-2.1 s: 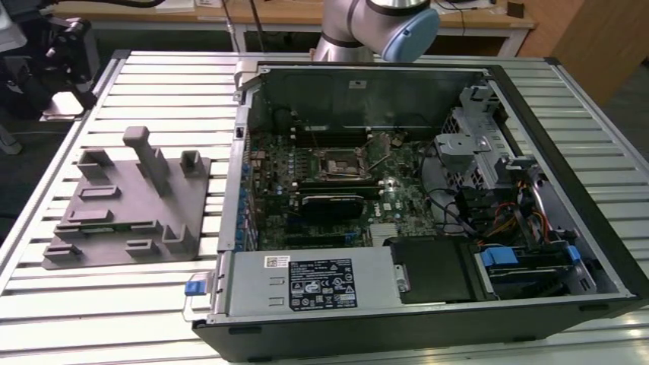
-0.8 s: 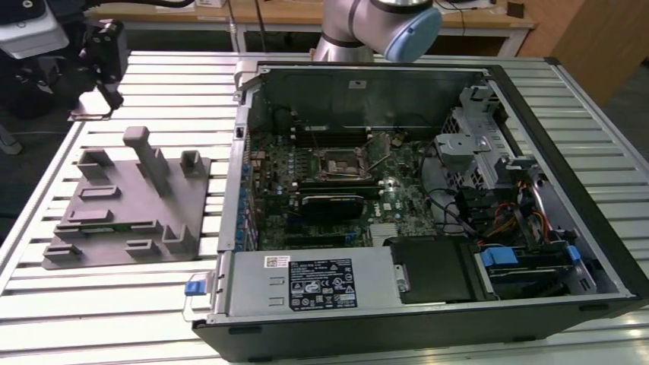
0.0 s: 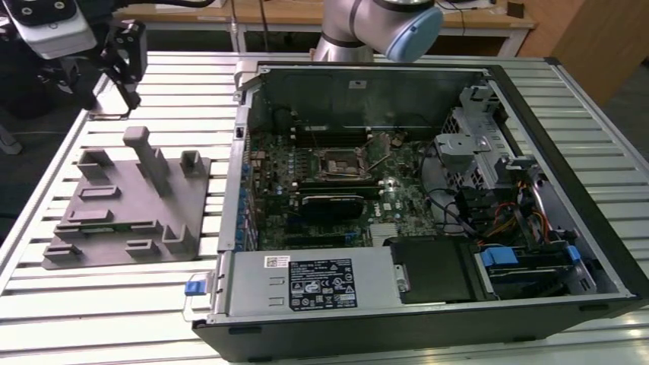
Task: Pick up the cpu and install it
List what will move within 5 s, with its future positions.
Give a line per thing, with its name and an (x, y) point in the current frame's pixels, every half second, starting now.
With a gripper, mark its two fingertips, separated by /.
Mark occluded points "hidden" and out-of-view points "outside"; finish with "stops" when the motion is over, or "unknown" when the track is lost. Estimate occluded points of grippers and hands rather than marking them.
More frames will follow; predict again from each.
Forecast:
silver square CPU: (111, 103) (122, 103) (132, 103) (142, 103) (151, 103) (162, 103) (172, 103) (183, 103) (195, 103) (203, 103) (213, 103)
gripper: (139, 115)/(103, 116) (149, 115)/(113, 115) (159, 115)/(123, 115) (168, 115)/(132, 115) (177, 115)/(142, 115) (187, 115)/(152, 115) (196, 115)/(161, 115) (206, 115)/(171, 114) (216, 114)/(182, 114) (226, 114)/(191, 114) (235, 114)/(201, 113)

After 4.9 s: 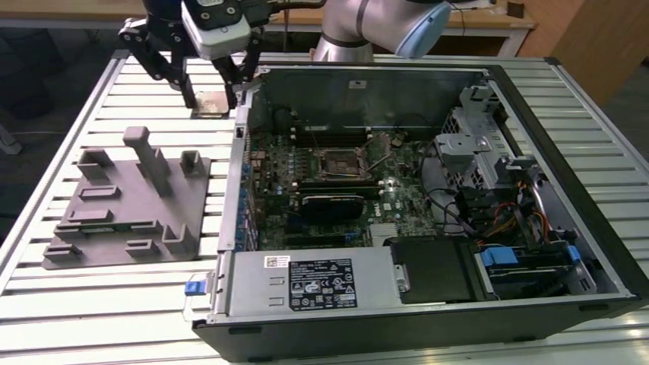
silver square CPU: (211, 103) (220, 103) (229, 103) (236, 103) (243, 103) (250, 102) (262, 102) (274, 102) (286, 102) (298, 101) (311, 101)
gripper: (233, 114)/(199, 114) (242, 114)/(208, 113) (251, 113)/(217, 112) (258, 112)/(224, 111) (264, 112)/(231, 111) (269, 112)/(236, 111) (280, 112)/(247, 111) (293, 112)/(259, 111) (301, 111)/(268, 111) (314, 110)/(281, 111) (326, 110)/(294, 111)

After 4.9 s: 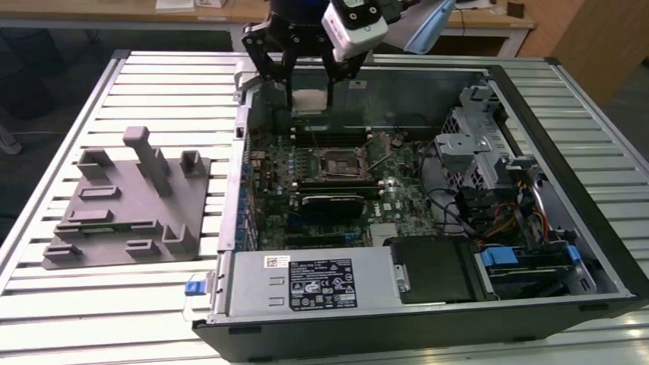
silver square CPU: (309, 101) (317, 101) (324, 101) (328, 100) (330, 101) (333, 101) stops
gripper: (324, 110)/(292, 111) (333, 109)/(301, 111) (339, 109)/(307, 110) (343, 110)/(311, 111) (345, 110)/(313, 111) (348, 110)/(316, 111) (349, 110)/(317, 110) (350, 111)/(318, 110) stops

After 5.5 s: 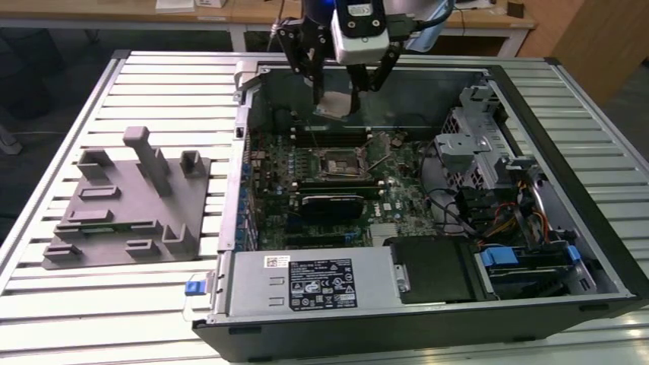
gripper: (351, 117)/(321, 109) (351, 118)/(322, 109) (351, 119)/(323, 109) (351, 120)/(324, 109) (350, 122)/(325, 109) (350, 124)/(326, 109) (349, 126)/(327, 110) stops

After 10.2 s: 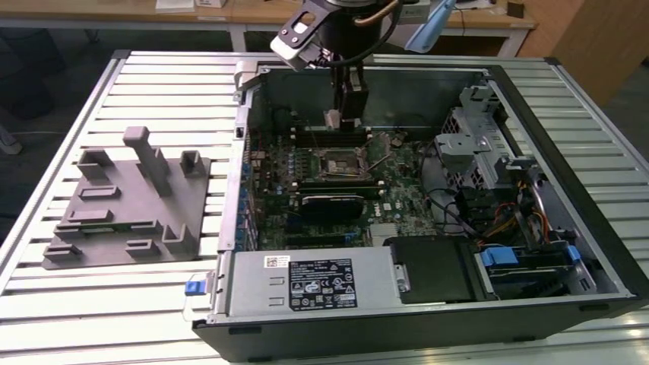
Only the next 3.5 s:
silver square CPU: (343, 119) (343, 120) (344, 122) (344, 123) (345, 125) (345, 128) stops

